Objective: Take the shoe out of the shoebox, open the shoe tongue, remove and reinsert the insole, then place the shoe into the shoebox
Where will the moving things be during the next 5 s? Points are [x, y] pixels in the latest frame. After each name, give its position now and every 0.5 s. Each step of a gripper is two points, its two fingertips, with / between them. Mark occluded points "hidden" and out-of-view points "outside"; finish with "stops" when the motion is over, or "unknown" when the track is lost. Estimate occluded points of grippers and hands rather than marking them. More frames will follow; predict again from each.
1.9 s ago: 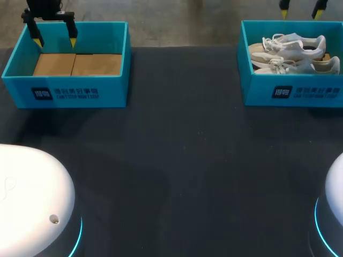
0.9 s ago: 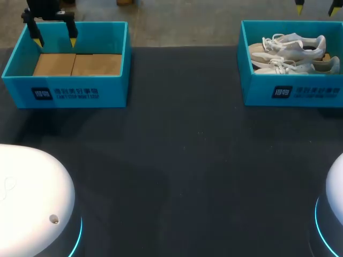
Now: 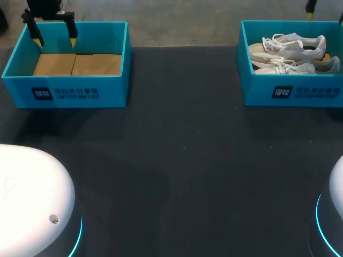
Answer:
white sneaker: [296, 72] [296, 72] [296, 72] [296, 72] [296, 72] [296, 72] [297, 69] [297, 66] [299, 52] [299, 32] [299, 25]
robot's right gripper: [310, 20]/[338, 22] [323, 41]/outside [325, 56]/outside [323, 61]/outside [328, 68]/outside [328, 73]/[341, 74] [334, 75]/[338, 75] [334, 72]/[337, 72] [342, 56]/outside outside outside

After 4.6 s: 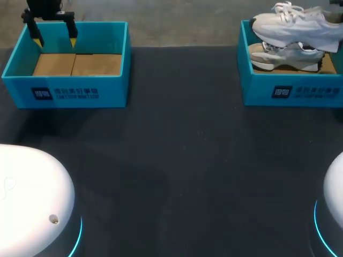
white sneaker: [299, 28] [299, 24] [299, 24] [284, 34] [262, 51] [234, 74] [214, 100] [211, 105] [203, 120] [195, 139] [191, 152]
robot's right gripper: outside outside outside [336, 33]/[340, 33] [315, 48]/[319, 47] [289, 68]/[293, 68] [270, 92]/[274, 91] [268, 97]/[272, 96] [262, 104]/[266, 104] [248, 132]/[252, 132] [239, 146]/[243, 145]

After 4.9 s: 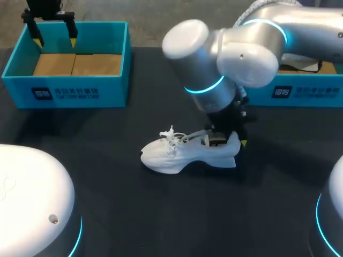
robot's right gripper: [240, 144]/[243, 144] [239, 149]/[242, 149] [234, 150]/[249, 149] [218, 143]/[247, 139] [212, 132]/[242, 127] [213, 130]/[243, 122] [214, 130]/[242, 120] [222, 135]/[241, 115] [244, 136]/[247, 110] [255, 139]/[243, 113] [256, 132]/[247, 106]

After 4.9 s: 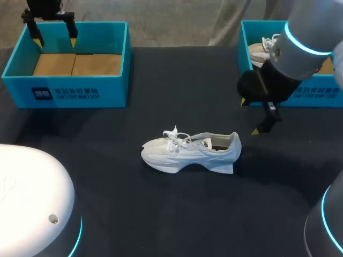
robot's right gripper: [254, 133]/[245, 107] [270, 136]/[264, 111] [275, 144]/[271, 118] [277, 149]/[275, 123] [279, 159]/[277, 133] [278, 160]/[275, 135] [278, 160]/[275, 135] [271, 159]/[270, 135] [254, 160]/[254, 137] [242, 160]/[243, 137] [232, 163]/[233, 141]

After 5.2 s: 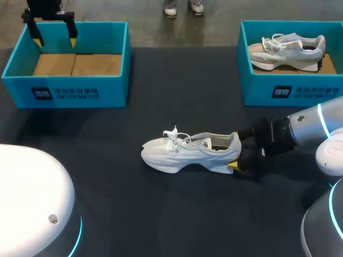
robot's left gripper: [44, 45]/[72, 44] [44, 45]/[72, 44] [44, 45]/[72, 44] [44, 45]/[72, 44] [45, 45]/[73, 44] [54, 49]/[83, 47] [76, 63]/[106, 62] [96, 80]/[126, 78] [119, 101]/[149, 102] [139, 108]/[168, 113] [161, 115]/[189, 123]
robot's right gripper: [230, 165]/[230, 143] [225, 167]/[225, 144] stops

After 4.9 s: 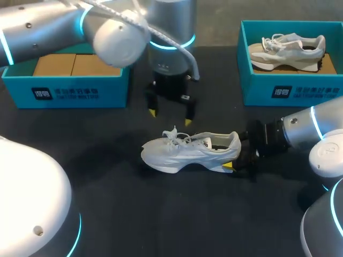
robot's left gripper: [157, 115]/[184, 122] [175, 116]/[200, 126] [190, 124]/[214, 137] [192, 131]/[216, 144] [186, 133]/[211, 141] [175, 131]/[202, 139] [178, 133]/[196, 137] [180, 133]/[193, 136] [189, 136]/[192, 137] [188, 131]/[189, 132] [181, 128]/[182, 128]

